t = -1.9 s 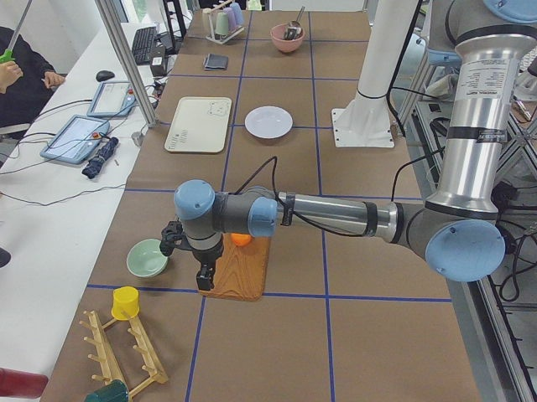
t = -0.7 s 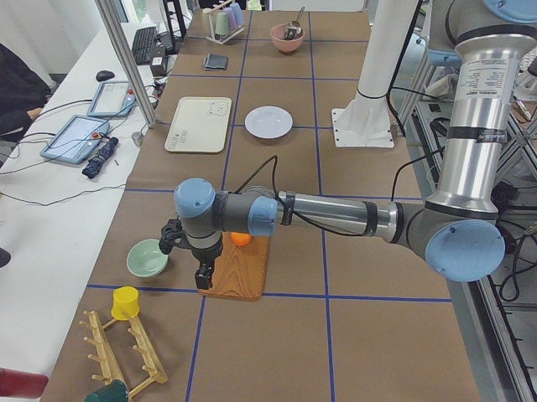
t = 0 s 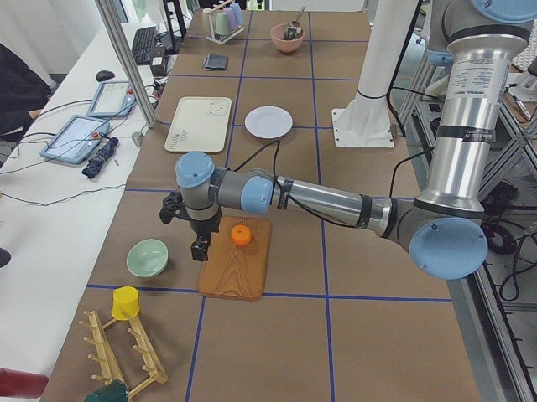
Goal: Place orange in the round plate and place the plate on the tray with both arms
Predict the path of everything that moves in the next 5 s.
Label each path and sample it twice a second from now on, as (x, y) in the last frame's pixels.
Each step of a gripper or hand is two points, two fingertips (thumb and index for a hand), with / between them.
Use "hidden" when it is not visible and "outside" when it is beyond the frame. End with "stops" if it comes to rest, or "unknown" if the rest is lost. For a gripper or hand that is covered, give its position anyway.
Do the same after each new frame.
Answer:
orange fruit: (241, 235) (241, 235) (241, 235) (241, 235) (241, 235) (241, 235) (242, 218) (244, 186) (248, 155) (256, 124) (263, 115)
robot's left gripper: (205, 251)/(215, 226) (217, 230)/(222, 208) (227, 233)/(231, 212) (231, 239)/(235, 217) (233, 245)/(237, 224) (236, 247)/(240, 226) (241, 246)/(245, 226) (248, 220)/(250, 205) (250, 157)/(249, 144) (265, 120)/(261, 109) (271, 124)/(267, 114)

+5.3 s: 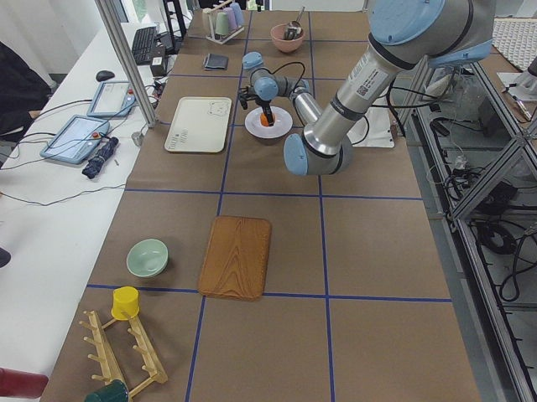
hand on the left: outside outside outside outside (65, 60)/(71, 64) (65, 57)/(71, 62) (75, 59)/(82, 64) (93, 65)/(101, 70) (106, 70)/(115, 74) stops
robot's left gripper: (273, 128)/(269, 118) (274, 129)/(271, 119) (273, 130)/(270, 121) (268, 126)/(265, 112) (247, 134)/(247, 119) (221, 162)/(223, 145) (217, 168)/(219, 151) (217, 169)/(218, 151) stops
robot's right gripper: (260, 10)/(262, 5) (260, 10)/(262, 5) (259, 10)/(261, 5) (256, 10)/(258, 4) (249, 28)/(252, 24) (250, 66)/(254, 64) (259, 87)/(264, 91) (266, 96)/(271, 100) (268, 101)/(273, 105) (270, 107)/(275, 110) (268, 110)/(274, 113)

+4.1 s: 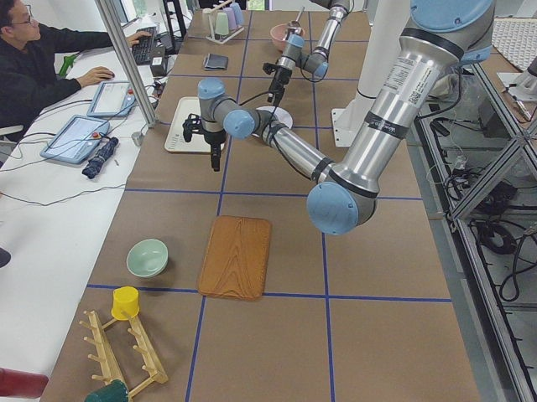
white round plate: (268, 122) (268, 123) (267, 124) (266, 124) (258, 120) (244, 118) (220, 118) (200, 117) stops
hand on the right: (140, 41)/(151, 34) (137, 42)/(145, 36) (133, 43)/(140, 38) (130, 44)/(135, 39) stops
robot's left gripper: (217, 171)/(218, 154) (217, 172)/(218, 155) (217, 172)/(218, 155) (217, 172)/(218, 155) (217, 172)/(218, 155) (217, 172)/(218, 155) (217, 173)/(218, 156) (217, 173)/(218, 156) (215, 172)/(216, 155) (202, 185)/(207, 166) (189, 240)/(199, 216)
robot's right gripper: (269, 103)/(274, 107) (269, 107)/(274, 111) (268, 111)/(273, 114) (266, 113)/(269, 115) (255, 106)/(256, 107) (224, 99)/(225, 100) (208, 106)/(209, 106) (209, 110)/(213, 111) (221, 88)/(228, 83) (237, 46)/(240, 37) (256, 16)/(255, 7)

